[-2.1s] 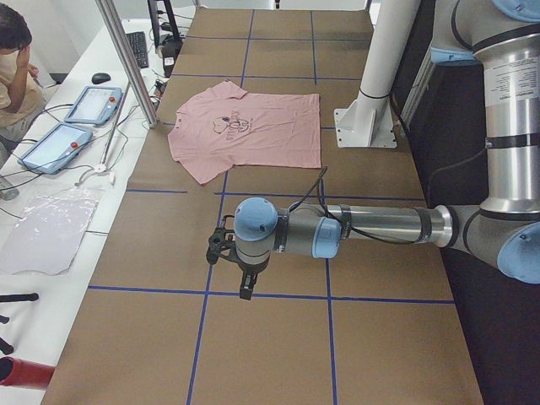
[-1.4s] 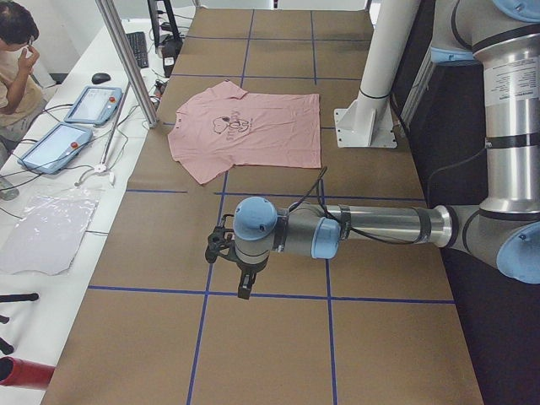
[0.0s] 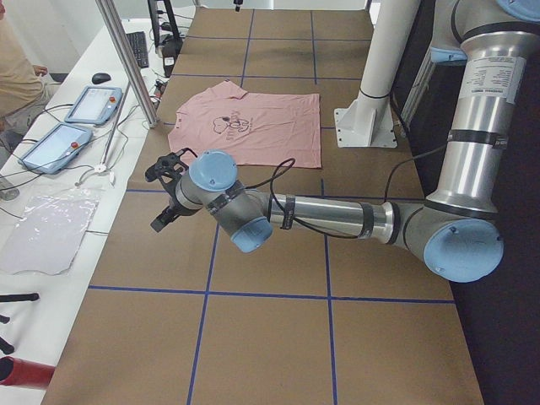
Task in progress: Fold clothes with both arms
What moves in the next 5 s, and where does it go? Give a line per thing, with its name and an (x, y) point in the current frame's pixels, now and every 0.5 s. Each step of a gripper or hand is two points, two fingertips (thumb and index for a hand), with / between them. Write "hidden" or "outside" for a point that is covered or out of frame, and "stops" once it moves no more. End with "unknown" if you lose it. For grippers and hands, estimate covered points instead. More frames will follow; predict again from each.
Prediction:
hand on the left: outside (37, 72)/(41, 75) (26, 83)/(29, 87) (12, 96)/(15, 100) (13, 101)/(15, 105) (22, 101)/(25, 105) (22, 99)/(25, 103) (17, 97)/(21, 101) stops
hand on the right: (41, 73)/(46, 72) outside outside (3, 89)/(7, 88) outside outside outside outside outside outside outside
robot's left gripper: (160, 224)/(185, 204) (161, 217)/(186, 197) (164, 216)/(188, 196) (164, 216)/(188, 197) (164, 215)/(188, 196) (164, 215)/(188, 196) (164, 215)/(188, 196) (165, 215)/(189, 196) (165, 217)/(189, 198) (168, 216)/(191, 197) (175, 200)/(193, 180)
robot's right gripper: (238, 14)/(236, 7) (223, 43)/(224, 36) (219, 72)/(222, 65) (223, 81)/(225, 76) (225, 83)/(227, 78) (226, 84)/(227, 79) (225, 82)/(225, 82) (222, 79)/(222, 79) (216, 91)/(216, 90) (213, 97)/(216, 92) (205, 75)/(209, 65)

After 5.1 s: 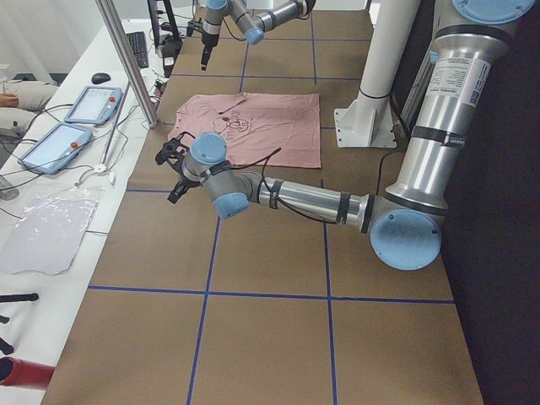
robot's left gripper: (175, 197)/(192, 178) (186, 181)/(191, 167) (195, 183)/(197, 172) (199, 186)/(201, 176) (201, 187)/(203, 178) (202, 180)/(202, 180) (203, 159)/(203, 159) (210, 136)/(210, 136) (210, 132)/(210, 129) (217, 129)/(221, 116) (245, 121)/(250, 104)
robot's right gripper: (205, 71)/(209, 61) (214, 44)/(214, 37) (217, 40)/(216, 34) (217, 40)/(216, 34) (217, 40)/(216, 34) (217, 40)/(216, 34) (217, 40)/(217, 34) (217, 40)/(216, 33) (217, 40)/(216, 34) (221, 45)/(221, 39) (254, 64)/(257, 58)

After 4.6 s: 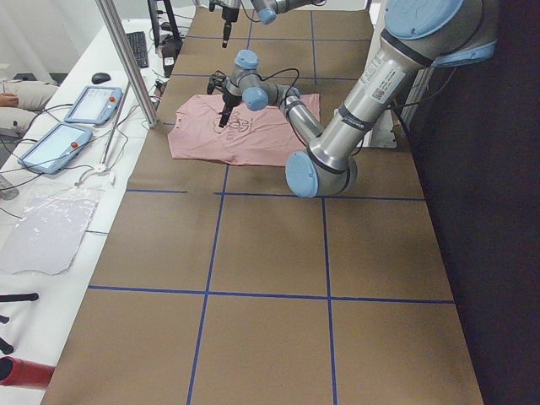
robot's left gripper: (222, 127)/(227, 113) (256, 121)/(261, 104) (297, 138)/(297, 122) (316, 161)/(315, 148) (318, 168)/(317, 156) (318, 168)/(317, 159) (318, 168)/(317, 161) (318, 170)/(317, 163) (319, 167)/(319, 165) stops
robot's right gripper: (226, 50)/(227, 44) (266, 67)/(269, 62) (303, 82)/(307, 76) (316, 87)/(319, 82) stops

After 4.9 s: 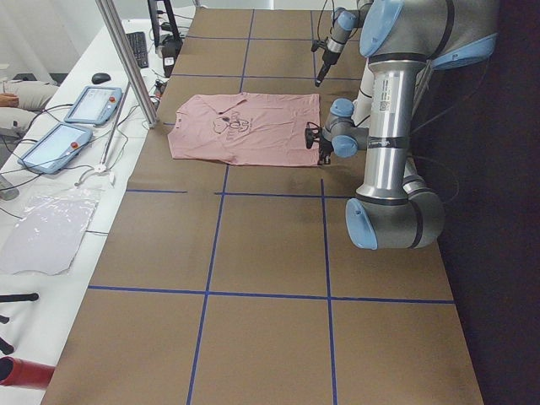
robot's left gripper: (320, 164)/(320, 164) (319, 162)/(319, 162) (315, 162)/(315, 162) (314, 162)/(314, 162) (314, 161)/(314, 160) (314, 160)/(314, 160) (314, 160)/(314, 160) (314, 159)/(314, 159) (314, 158)/(314, 158) (322, 137)/(322, 136) (323, 103)/(323, 103)
robot's right gripper: (317, 87)/(321, 83) (321, 90)/(323, 86) (319, 94)/(321, 90) (314, 97)/(316, 93) (313, 99)/(315, 95) (312, 98)/(314, 94) (314, 98)/(316, 94) (315, 99)/(316, 95) (315, 97)/(315, 97) (317, 82)/(317, 82) (325, 54)/(325, 54)

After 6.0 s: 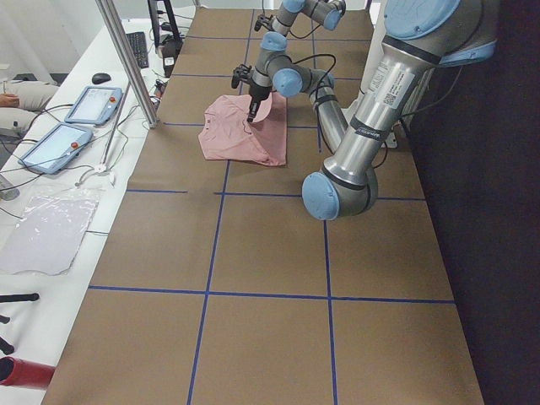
pink t-shirt: (246, 128) (244, 128) (242, 128) (241, 127) (241, 127) (241, 127) (241, 128) (240, 130) (238, 133) (236, 136) (222, 144)
robot's left gripper: (249, 122)/(249, 122) (224, 133)/(224, 132) (208, 151)/(209, 149) (200, 156)/(208, 143) (230, 155)/(237, 140) (268, 161)/(270, 150) (272, 165)/(273, 155) (271, 163)/(272, 157) (270, 159)/(270, 159) (236, 171)/(236, 171) (188, 179)/(188, 179)
robot's right gripper: (263, 65)/(263, 65) (242, 71)/(242, 71) (224, 84)/(224, 83) (219, 88)/(223, 80) (225, 85)/(228, 74) stops

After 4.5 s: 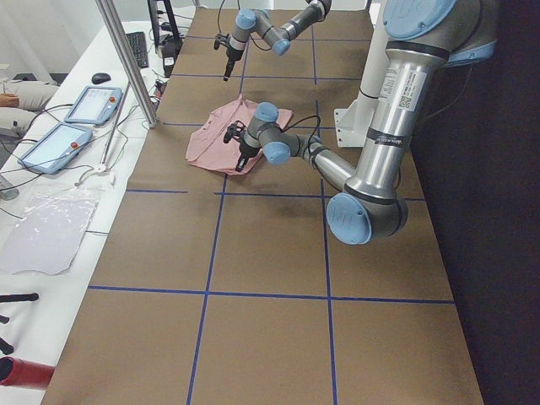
pink t-shirt: (236, 136) (223, 144) (217, 149) (211, 152) (211, 153) (211, 153) (212, 152) (217, 150) (232, 141) (246, 132) (253, 129)
robot's left gripper: (237, 171)/(237, 171) (189, 179)/(189, 178) (165, 180)/(166, 179) (166, 178)/(176, 166) (168, 177)/(180, 163) (168, 177)/(180, 163) (169, 177)/(180, 163) (169, 177)/(180, 163) (169, 176)/(180, 162) (170, 172)/(182, 158) (182, 161)/(192, 147)
robot's right gripper: (226, 82)/(229, 72) (227, 82)/(230, 72) (226, 83)/(229, 73) (225, 95)/(231, 86) (232, 116)/(237, 108) (240, 123)/(243, 116) (243, 125)/(245, 119) (245, 123)/(245, 122) (254, 115)/(254, 115) (281, 107)/(281, 107) (289, 106)/(289, 106)

